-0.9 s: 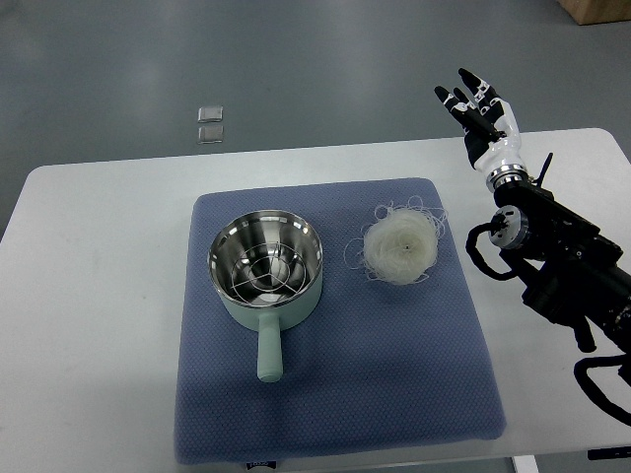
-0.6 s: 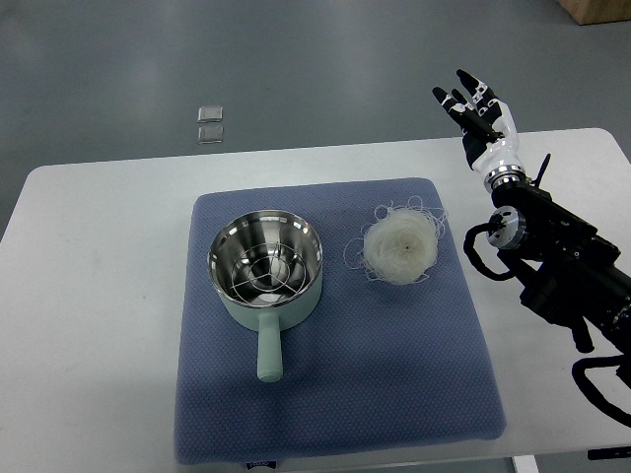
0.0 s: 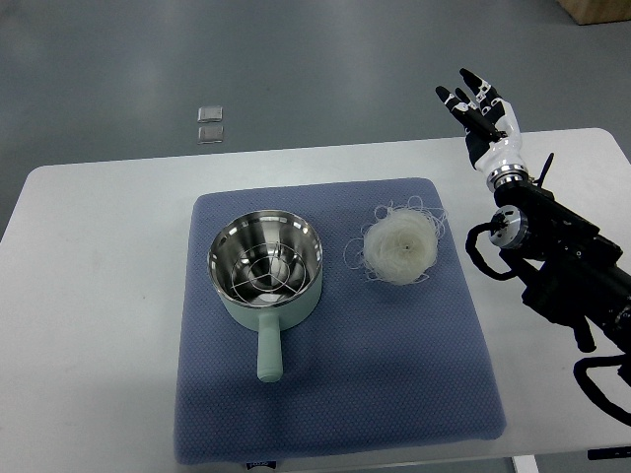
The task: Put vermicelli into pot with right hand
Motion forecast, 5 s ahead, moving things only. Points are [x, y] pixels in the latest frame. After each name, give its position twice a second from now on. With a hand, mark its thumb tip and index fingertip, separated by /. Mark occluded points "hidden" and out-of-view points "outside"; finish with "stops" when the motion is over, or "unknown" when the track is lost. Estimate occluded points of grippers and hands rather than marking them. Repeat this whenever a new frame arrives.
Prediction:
white vermicelli bundle: [400, 245] [400, 245] [400, 245] [400, 245] [400, 245] [400, 245] [400, 245] [399, 247] [398, 253] [398, 258] [397, 243]
right robot hand: [438, 89]/[461, 71] [443, 88]/[467, 68] [450, 77]/[474, 57] [423, 81]/[437, 36] [405, 167]/[382, 123] [429, 222]/[389, 194] [428, 239]/[391, 212] [424, 254]/[389, 229] [414, 267]/[382, 243] [408, 278]/[381, 256] [401, 252]/[379, 238]

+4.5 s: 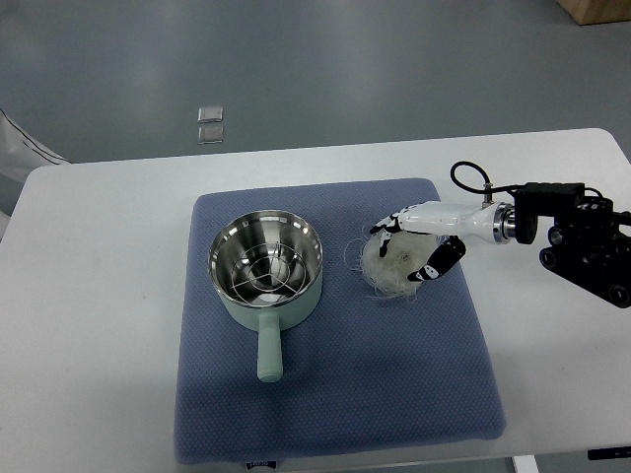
white vermicelli bundle: [398, 258] [397, 243] [396, 228] [390, 189] [344, 151] [276, 184] [253, 240] [254, 259] [254, 262] [255, 267] [255, 267]
right robot hand: [408, 278]/[382, 256] [401, 252]/[379, 237] [394, 225]/[377, 218] [386, 181]/[369, 177] [339, 141]/[322, 137] [270, 173]/[250, 170] [247, 230]/[225, 226] [251, 250]/[231, 243] [256, 242]/[227, 224] [259, 225]/[217, 192] [293, 103]/[283, 52]

